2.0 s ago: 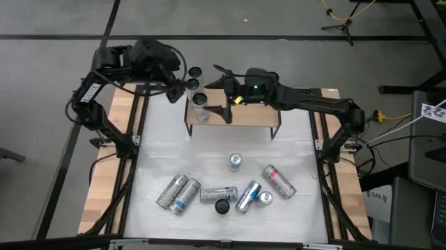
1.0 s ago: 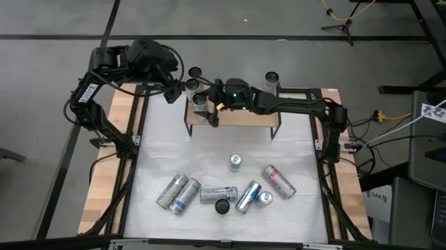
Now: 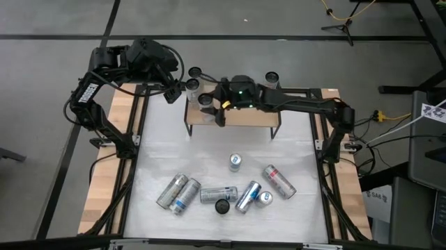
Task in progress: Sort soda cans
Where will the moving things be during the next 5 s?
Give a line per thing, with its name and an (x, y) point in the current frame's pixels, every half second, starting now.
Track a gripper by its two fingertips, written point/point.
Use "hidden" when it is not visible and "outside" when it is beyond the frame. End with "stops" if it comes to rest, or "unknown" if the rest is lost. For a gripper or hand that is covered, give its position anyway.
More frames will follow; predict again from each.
silver can with black top: (207, 108) (234, 103) (253, 101) (267, 101) stops
robot's right gripper: (202, 108)/(205, 97) (229, 102)/(231, 90) (257, 95)/(261, 84) (264, 98)/(267, 89) (263, 101)/(267, 91) (264, 101)/(268, 91) (264, 101)/(268, 91) (263, 103)/(269, 89) (268, 99)/(275, 84) (278, 100)/(284, 83) (279, 121)/(276, 103)

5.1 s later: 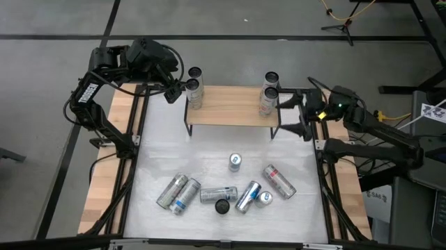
silver can with black top: (268, 102) (268, 102) (268, 102) (268, 102) (269, 99) (271, 95) stops
robot's left gripper: (179, 70)/(187, 83) (179, 70)/(187, 83) (179, 70)/(187, 83) (179, 70)/(187, 83) (179, 70)/(187, 83) (179, 70)/(187, 83) (179, 70)/(187, 83) (179, 70)/(187, 83) (180, 73)/(187, 86) (183, 80)/(190, 95) (189, 86)/(194, 101)
robot's right gripper: (278, 127)/(274, 109) (264, 136)/(266, 120) (257, 131)/(263, 116) (258, 126)/(266, 111) (259, 120)/(268, 106) (260, 116)/(269, 103) (259, 117)/(268, 104) (260, 128)/(263, 114) (270, 166)/(270, 151) (286, 182)/(289, 168) (290, 190)/(296, 175)

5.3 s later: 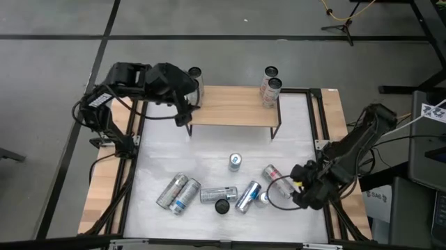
robot's left gripper: (195, 92)/(200, 108) (210, 107)/(213, 122) (217, 109)/(220, 125) (217, 110)/(220, 125) (217, 110)/(220, 125) (217, 111)/(220, 127) (217, 113)/(220, 128) (221, 112)/(224, 127) stops
robot's right gripper: (290, 194)/(297, 178) (288, 195)/(296, 180) (287, 195)/(295, 180) (285, 195)/(294, 180) (284, 196)/(292, 182) (288, 199)/(298, 185) (291, 199)/(299, 185) (289, 199)/(297, 185) (283, 200)/(291, 185) stops

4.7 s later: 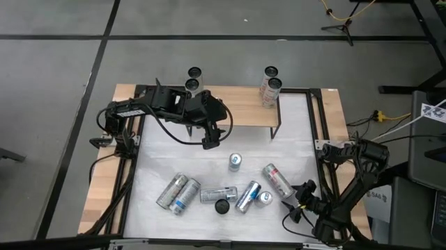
silver can with red label: (278, 181) (277, 181) (277, 181) (278, 182) (283, 184) (288, 189) (287, 188) (286, 187) (285, 185) (284, 183) (284, 179)
robot's left gripper: (222, 115)/(225, 131) (222, 115)/(225, 131) (222, 115)/(225, 131) (222, 115)/(225, 131) (222, 115)/(225, 131) (231, 118)/(234, 134) (246, 135)/(246, 150) (253, 146)/(252, 161) (254, 149)/(253, 165) stops
robot's right gripper: (281, 201)/(289, 187) (277, 197)/(286, 185) (276, 197)/(286, 185) (278, 195)/(285, 187) (285, 199)/(292, 191) (294, 203)/(300, 195) (289, 197)/(296, 189) (286, 194)/(292, 186) (287, 192)/(294, 183) (288, 190)/(295, 181) (287, 185)/(294, 176)

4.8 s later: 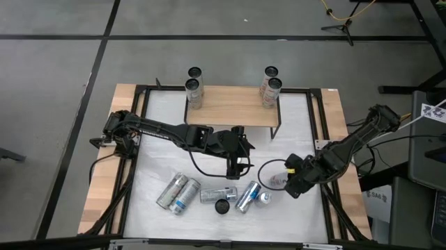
robot's right gripper: (287, 185)/(294, 176) (289, 187)/(293, 176) (301, 187)/(303, 175) (303, 186)/(304, 173) (303, 186)/(304, 173) (303, 186)/(304, 173) (303, 186)/(304, 173) (303, 188)/(304, 171) (301, 186)/(298, 169) stops

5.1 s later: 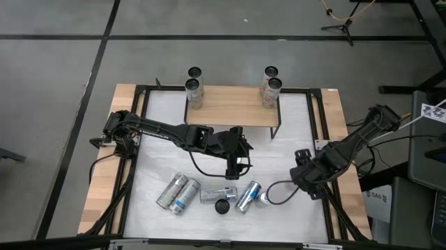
silver can with red label: hidden hidden hidden (292, 181) (279, 158) (274, 134) (270, 112) (272, 104) stops
robot's left gripper: (253, 149)/(252, 165) (253, 149)/(252, 165) (253, 149)/(252, 165) (252, 147)/(252, 163) (247, 144)/(246, 160) (247, 139)/(247, 155) stops
robot's right gripper: (304, 188)/(298, 171) (304, 188)/(297, 171) (301, 185)/(297, 173) (294, 183)/(292, 170) (284, 157)/(284, 145) (279, 131)/(280, 119) (275, 112)/(277, 101) (277, 105)/(281, 94) (278, 107)/(280, 95) stops

